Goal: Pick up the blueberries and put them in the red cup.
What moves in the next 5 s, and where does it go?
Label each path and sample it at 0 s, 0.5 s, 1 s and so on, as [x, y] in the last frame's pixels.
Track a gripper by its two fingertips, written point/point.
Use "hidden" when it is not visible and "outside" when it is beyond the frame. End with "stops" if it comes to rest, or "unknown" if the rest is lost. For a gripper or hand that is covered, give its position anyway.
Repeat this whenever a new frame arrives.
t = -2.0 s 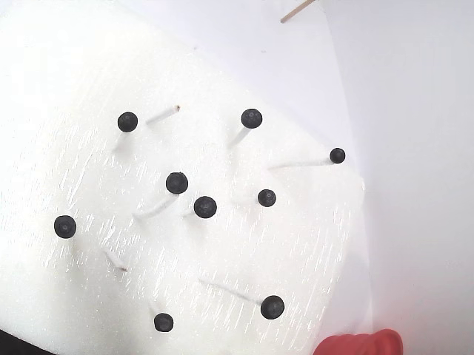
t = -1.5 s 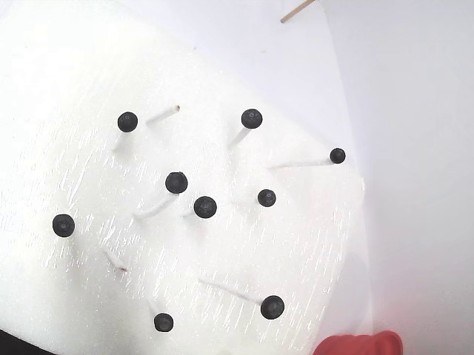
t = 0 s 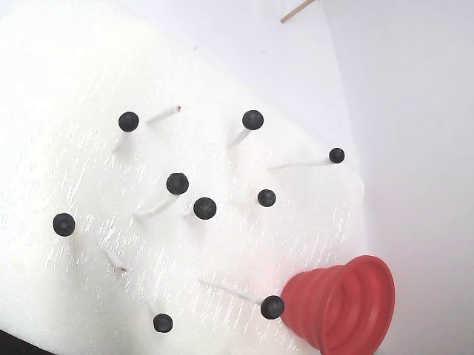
gripper: outside outside outside outside outside outside outside outside outside [341, 317]/[370, 310] [304, 303]/[336, 297]

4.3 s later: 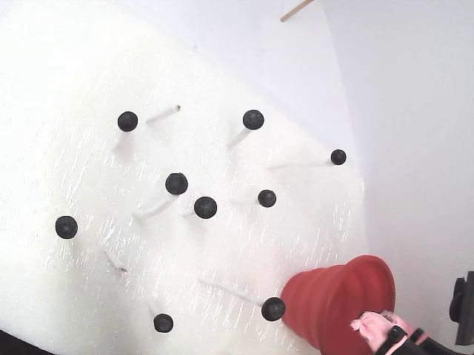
blueberry: [273, 308] [273, 308] [273, 308] [273, 308] [273, 308] [273, 308] [273, 308] [270, 309] [268, 310] [271, 315] [278, 318]
gripper: [355, 323]/[384, 315] [319, 309]/[349, 302] [288, 297]/[321, 291] [277, 296]/[312, 289] [260, 305]/[296, 297] [253, 306]/[289, 298] [245, 307]/[282, 299] [240, 310]/[279, 302] [235, 313]/[276, 305] [239, 318]/[279, 310] [247, 320]/[286, 313]

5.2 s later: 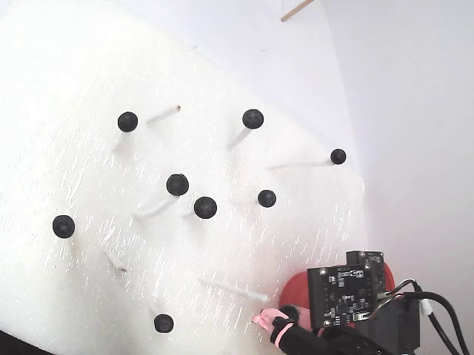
blueberry: [288, 316] [319, 317] [342, 322] [369, 322] [373, 319] [372, 316] [373, 314] hidden hidden hidden hidden
gripper: [256, 318]/[295, 311] [291, 317]/[325, 313] [316, 322]/[346, 320] [347, 320]/[373, 322] [353, 318]/[378, 321] [352, 315]/[377, 319] [358, 308]/[381, 313] [363, 294]/[386, 298] [359, 273]/[384, 277] [355, 252]/[382, 255] [341, 237]/[371, 239]

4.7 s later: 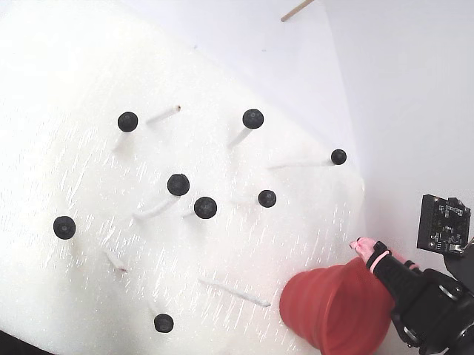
gripper: [353, 244]/[381, 246] [333, 232]/[364, 235] [312, 221]/[347, 223] [289, 213]/[327, 215] [265, 209]/[304, 210] [250, 211]/[288, 213] [252, 204]/[289, 210] [247, 202]/[284, 209] [244, 197]/[280, 204] [245, 188]/[281, 196] [244, 188]/[280, 195]

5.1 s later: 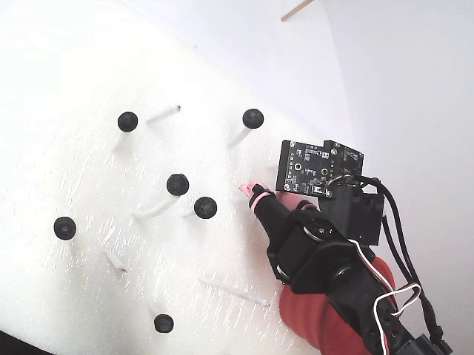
blueberry: [267, 198] [267, 198] [267, 198] [271, 198] [276, 199] [288, 204] [295, 207] hidden hidden hidden hidden
gripper: [244, 188]/[280, 195] [236, 191]/[277, 199] [241, 192]/[277, 199] [244, 191]/[281, 198] [250, 192]/[286, 198] [261, 197]/[297, 202] [275, 209]/[309, 213] [292, 231]/[324, 236] [309, 252]/[339, 259] [322, 267]/[349, 274] [331, 278]/[357, 284]

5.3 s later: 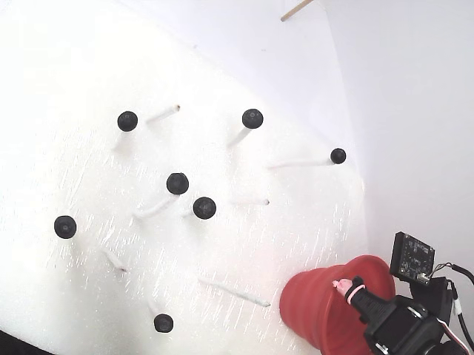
gripper: [336, 284]/[361, 291] [338, 297]/[364, 303] [356, 291]/[380, 298] [357, 274]/[382, 282] [368, 254]/[393, 261] [383, 223]/[409, 230] [381, 199]/[409, 206] [353, 183]/[385, 191] [330, 177]/[365, 184] [311, 175]/[347, 181] [313, 166]/[348, 174]

